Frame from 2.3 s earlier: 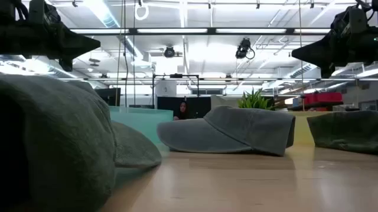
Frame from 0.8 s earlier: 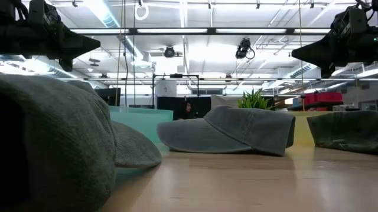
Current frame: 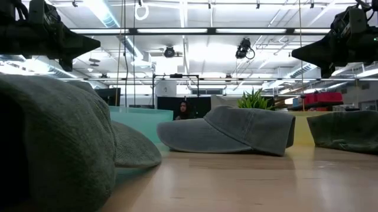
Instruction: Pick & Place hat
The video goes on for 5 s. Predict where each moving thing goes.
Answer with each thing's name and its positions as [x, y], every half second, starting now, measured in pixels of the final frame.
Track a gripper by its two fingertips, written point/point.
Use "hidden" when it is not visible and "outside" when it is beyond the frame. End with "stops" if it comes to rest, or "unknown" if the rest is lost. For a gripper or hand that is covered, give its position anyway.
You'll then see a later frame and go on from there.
robot's left gripper: [100, 44]/[100, 44] [100, 44]/[100, 44] [100, 36]/[100, 36] [100, 36]/[100, 35] [99, 34]/[99, 34] [99, 29]/[99, 29] [97, 22]/[95, 17] [93, 11]/[90, 3] [93, 9]/[89, 2] [96, 0]/outside [125, 10]/[124, 6]
robot's right gripper: [292, 54]/[291, 55] [292, 54]/[291, 55] [292, 54]/[291, 55] [292, 54]/[291, 55] [292, 54]/[291, 55] [292, 54]/[291, 55] [292, 54]/[291, 55] [291, 55]/[291, 56] [298, 20]/[295, 24] [285, 12]/[281, 22] [323, 63]/[322, 69]

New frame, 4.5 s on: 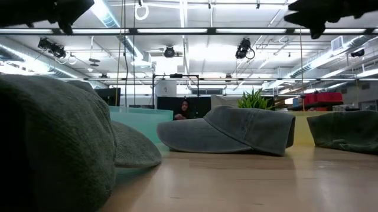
dark green cap: [348, 132] [348, 132] [348, 133] [351, 128] [318, 88] [289, 83] [288, 102] [291, 114] [294, 122] [296, 123] [299, 124]
robot's left gripper: [96, 0]/outside [125, 10]/[124, 6] [129, 20]/[130, 16] [130, 17]/[130, 13] stops
robot's right gripper: [285, 12]/[281, 22] [323, 63]/[322, 69] [370, 110]/[371, 112] [375, 135]/[375, 135] [322, 69]/[322, 69] [278, 66]/[279, 66] [282, 102]/[283, 102] [277, 99]/[280, 96] [264, 80]/[267, 78] [269, 108]/[269, 108] [281, 122]/[281, 122]

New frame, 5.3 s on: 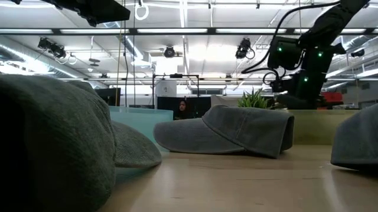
dark green cap: [65, 143] [65, 143] [65, 143] [65, 143] [65, 143] [66, 144] [70, 144] [77, 147] [76, 78] [152, 72] [170, 74]
robot's left gripper: [130, 17]/[130, 14] [130, 17]/[130, 13] [129, 2]/outside [125, 16]/outside [68, 89]/[41, 74] [37, 118]/[2, 106] [42, 96]/[12, 75] [13, 143]/outside [96, 21]/[95, 20] [149, 60]/[149, 60] [162, 60]/[162, 61]
robot's right gripper: [293, 131]/[293, 131] [260, 89]/[260, 89] [231, 60]/[231, 60] [233, 65]/[235, 67] [235, 68]/[238, 70] [236, 68]/[238, 70] [236, 69]/[239, 71] [237, 70]/[240, 72] [223, 50]/[224, 54] [212, 32]/[212, 37] [179, 33]/[180, 35]

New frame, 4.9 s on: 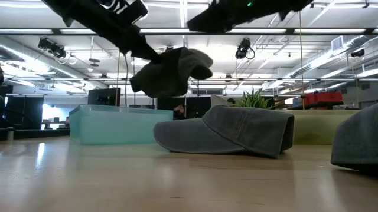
dark green cap: [170, 72] [170, 84] [168, 84] [189, 89] [253, 65] [298, 105] [298, 108] [292, 110] stops
robot's left gripper: [162, 60]/[162, 60] [162, 62]/[162, 62] [163, 63]/[163, 63] [163, 62]/[163, 63] [162, 63]/[162, 64] [160, 65]/[161, 66] [160, 67]/[160, 67] [158, 70]/[158, 70] [137, 50]/[136, 45] [22, 69]/[12, 58] outside
robot's right gripper: [186, 26]/[188, 30] [169, 67]/[172, 64] [173, 71]/[174, 70] [195, 77]/[195, 77] [273, 54]/[273, 54] [303, 95]/[304, 95] [307, 98]/[308, 98] [304, 103]/[310, 100] [262, 74]/[268, 73] [214, 63]/[218, 64] [213, 62]/[217, 63]

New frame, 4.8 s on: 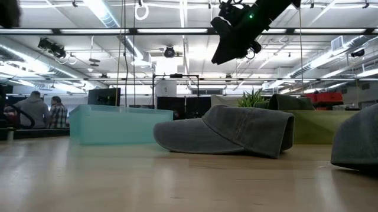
dark green cap: hidden hidden [6, 136] [16, 133] [27, 130] [30, 131] [54, 57] [128, 47] [191, 52] [177, 66] [188, 67]
robot's left gripper: outside outside outside [14, 85]/[11, 84] outside outside [43, 26]/[43, 25] [129, 30]/[129, 30] [182, 39]/[182, 39] [183, 42]/[183, 42] [178, 54]/[178, 54]
robot's right gripper: [213, 62]/[217, 63] [212, 61]/[216, 62] [202, 53]/[205, 55] [194, 42]/[196, 45] [197, 46]/[201, 49] [197, 47]/[201, 49] [184, 17]/[185, 22] [182, 7]/[183, 12] [186, 24]/[188, 27] [196, 64]/[203, 65] [181, 27]/[185, 34]

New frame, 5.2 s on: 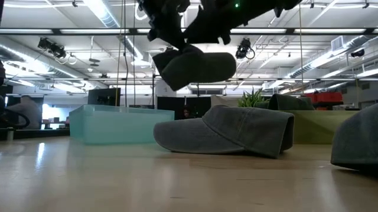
dark green cap: [193, 67] [178, 65] [187, 67] [212, 71] [268, 75] [305, 88] [310, 96] [306, 97] [302, 97] stops
robot's left gripper: [185, 50]/[185, 50] [184, 52]/[184, 52] [184, 52]/[184, 52] [182, 52]/[183, 51] [160, 48]/[162, 49] [157, 41]/[160, 41] [157, 41]/[160, 41] [150, 41]/[151, 41] [124, 45]/[126, 43] [114, 62]/[116, 60] [114, 62]/[117, 60]
robot's right gripper: [182, 37]/[187, 42] [191, 65]/[197, 66] [200, 74]/[200, 74] [211, 78]/[211, 78] [286, 56]/[287, 56] [317, 102]/[318, 102] [320, 109]/[325, 109] [293, 74]/[299, 74] [259, 36]/[255, 40] [235, 89]/[233, 90] [230, 121]/[222, 121]

